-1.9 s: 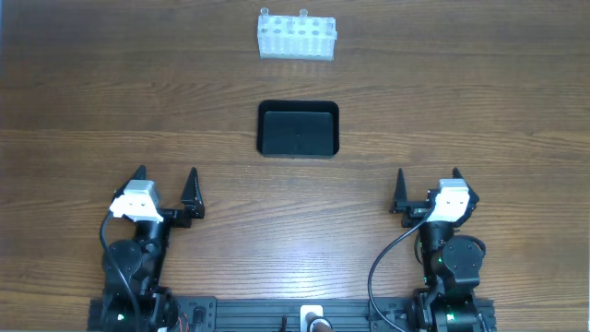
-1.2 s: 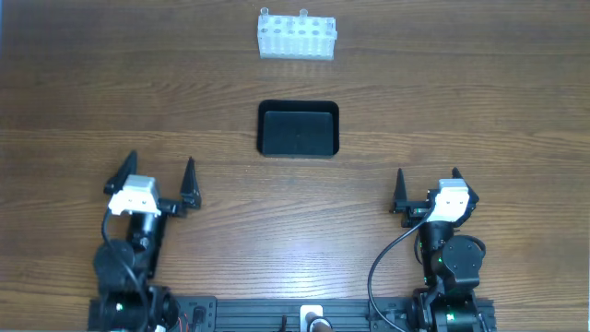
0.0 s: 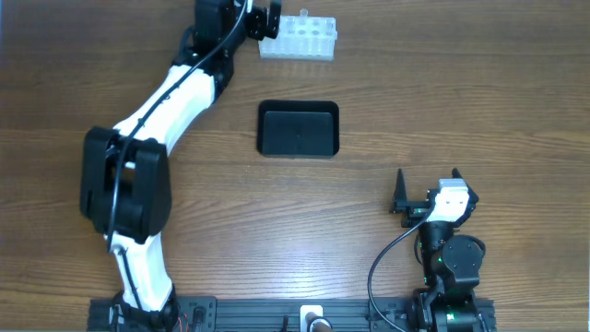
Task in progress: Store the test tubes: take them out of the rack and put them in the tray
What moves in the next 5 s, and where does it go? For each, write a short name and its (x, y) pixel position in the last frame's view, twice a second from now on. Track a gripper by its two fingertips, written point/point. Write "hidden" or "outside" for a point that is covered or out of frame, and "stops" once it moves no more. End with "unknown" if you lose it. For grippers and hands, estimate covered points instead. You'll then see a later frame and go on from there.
clear test tube: (265, 27) (265, 27) (265, 27) (265, 27) hidden hidden hidden hidden hidden (274, 111) (271, 124)
robot's left gripper: outside outside/(280, 1) outside/(279, 4) (252, 4)/(277, 9) (259, 5)/(274, 8) (266, 6)/(271, 7) (267, 5)/(271, 6) outside (280, 46)/(285, 48) (277, 88)/(282, 89) (272, 99)/(277, 100)

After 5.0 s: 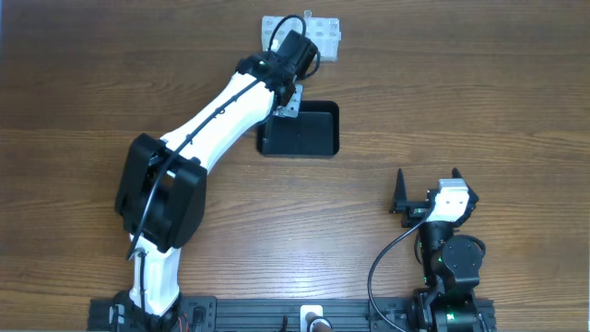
clear test tube: hidden hidden (294, 37) hidden hidden hidden hidden hidden hidden hidden (275, 127)
robot's left gripper: (272, 99)/(277, 100) (273, 104)/(277, 105) (267, 102)/(283, 105) (272, 11)/(306, 10) (280, 25)/(310, 24) (285, 16)/(307, 15) (292, 19)/(301, 19) (294, 17)/(299, 17) outside (272, 58)/(277, 58) (273, 102)/(277, 103)

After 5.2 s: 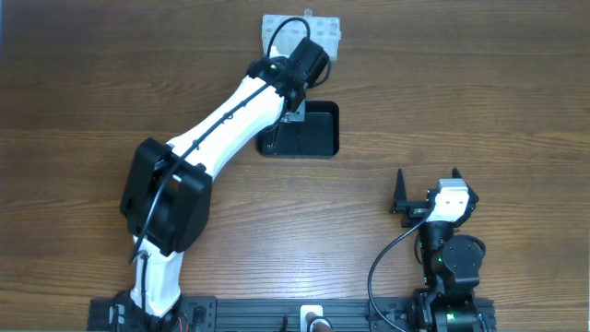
clear test tube: (275, 127) (296, 129) (317, 131) (324, 132) (326, 132) stops
robot's left gripper: (273, 107)/(278, 107) (271, 107)/(284, 107) (241, 32)/(274, 30) outside (131, 105)/(184, 112) (141, 149)/(192, 159) (151, 163)/(200, 172) stops
robot's right gripper: (401, 171)/(451, 170) (402, 171)/(451, 170) (401, 171)/(451, 170) (402, 171)/(451, 170) (401, 171)/(451, 170) (402, 171)/(451, 170) (401, 171)/(451, 170) (401, 171)/(451, 170) (401, 171)/(451, 170) (404, 165)/(454, 165) (388, 100)/(440, 94)

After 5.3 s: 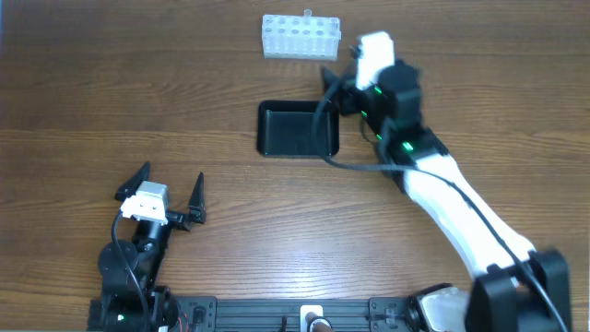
clear test tube: (307, 28) hidden hidden hidden hidden hidden hidden hidden hidden (281, 68) (279, 118)
robot's right gripper: (325, 69)/(371, 57) (271, 29)/(315, 25) (271, 13)/(313, 14) (277, 8)/(317, 11) (288, 14)/(316, 16) (296, 14)/(312, 15) (304, 15)/(310, 15) (306, 16)/(308, 16) outside (281, 49)/(283, 49) (278, 97)/(280, 97)

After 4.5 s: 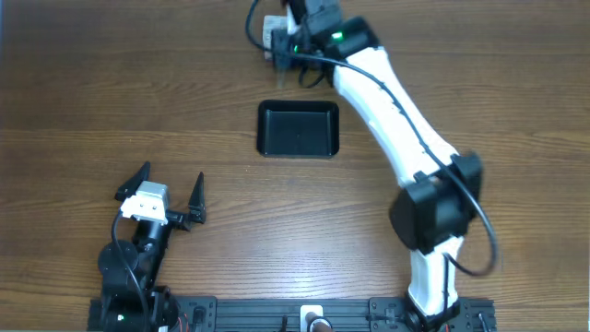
clear test tube: (281, 68) (279, 118) (283, 132) (280, 132) (276, 132) stops
clear test tube: hidden (334, 39) (334, 39) (334, 39) (334, 39) hidden hidden hidden hidden hidden (305, 88)
robot's right gripper: (281, 49)/(283, 49) (278, 97)/(280, 97) (280, 110)/(284, 110) (272, 103)/(286, 103) (294, 0)/outside (319, 13)/(350, 9) (323, 19)/(346, 17) (330, 20)/(340, 19) (332, 18)/(336, 18) outside (306, 58)/(309, 58)

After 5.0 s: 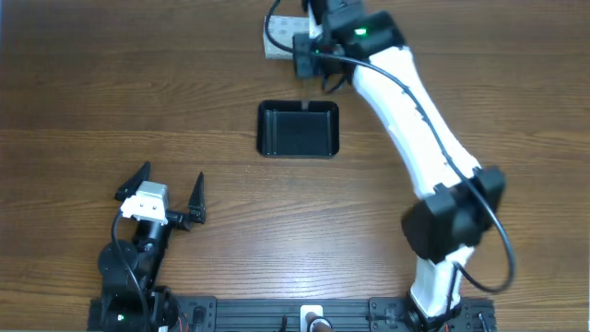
clear test tube: (305, 88) (302, 124) (300, 129) (292, 132) (281, 132) stops
robot's right gripper: (306, 58)/(309, 58) (301, 98)/(304, 98) (296, 102)/(300, 102) (293, 105)/(303, 105) (286, 69)/(314, 66) outside (441, 42)/(505, 43) (436, 127)/(495, 133) (427, 157)/(478, 165) (425, 166)/(476, 175) (415, 167)/(467, 172)

